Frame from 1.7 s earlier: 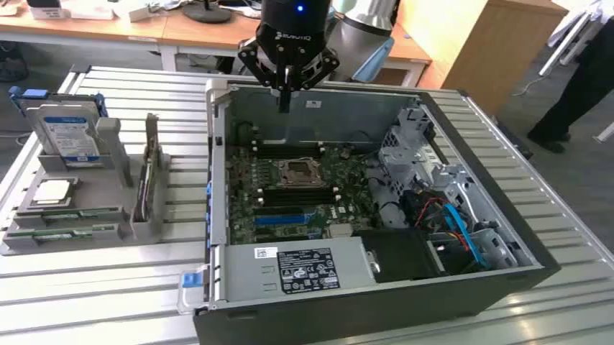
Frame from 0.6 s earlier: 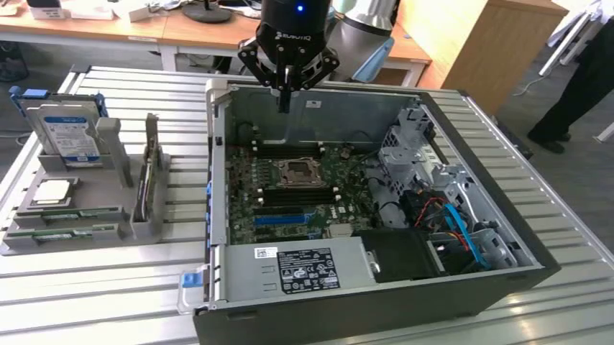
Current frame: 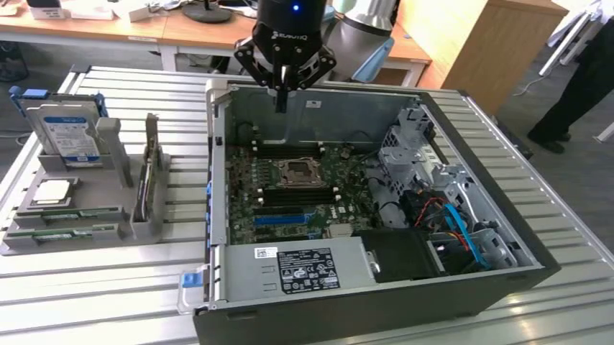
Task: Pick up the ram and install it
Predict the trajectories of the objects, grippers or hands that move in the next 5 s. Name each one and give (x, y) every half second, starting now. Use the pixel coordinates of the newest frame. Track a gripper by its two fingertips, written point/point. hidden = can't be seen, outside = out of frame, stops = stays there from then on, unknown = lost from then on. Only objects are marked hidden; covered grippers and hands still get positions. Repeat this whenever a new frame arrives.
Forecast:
black two-finger gripper: (278, 111)/(284, 111) (273, 111)/(278, 111) (267, 111)/(272, 111) (260, 111)/(266, 111) (253, 111)/(259, 111) (247, 111)/(253, 111) (241, 110)/(246, 110) (234, 110)/(240, 110) (227, 110)/(233, 110) (220, 109)/(226, 109) (213, 109)/(218, 109)

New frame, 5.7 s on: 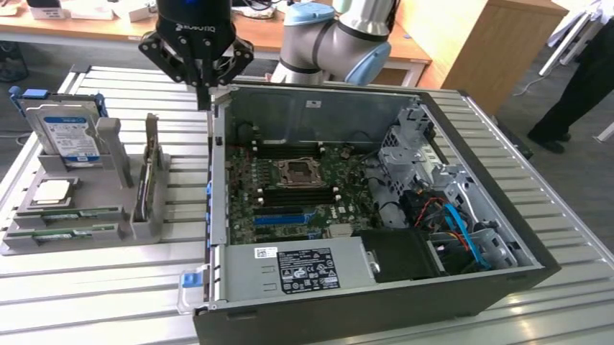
black two-finger gripper: (201, 109)/(207, 109) (193, 109)/(199, 109) (184, 109)/(190, 109) (175, 108)/(182, 108) (166, 108)/(173, 108) (158, 108)/(165, 108) (150, 108)/(157, 108) (141, 107)/(148, 107) (133, 107)/(141, 107) (123, 107)/(131, 107) (113, 107)/(120, 107)

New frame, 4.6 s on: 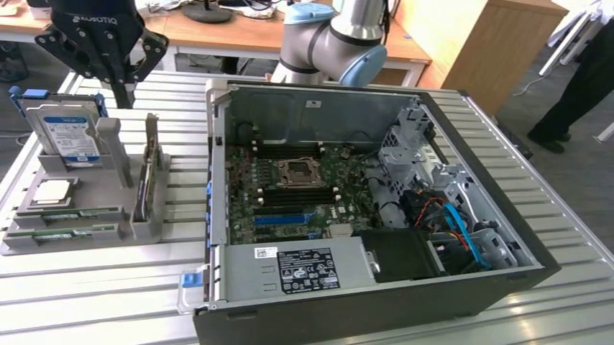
black two-finger gripper: (121, 107)/(129, 107) (111, 107)/(118, 107) (100, 107)/(107, 107) (89, 106)/(97, 106) (79, 106)/(87, 106) (69, 106)/(77, 106) (60, 106)/(68, 106) (51, 105)/(59, 105) (41, 105)/(50, 105) (36, 105)/(45, 105) (35, 105)/(44, 105)

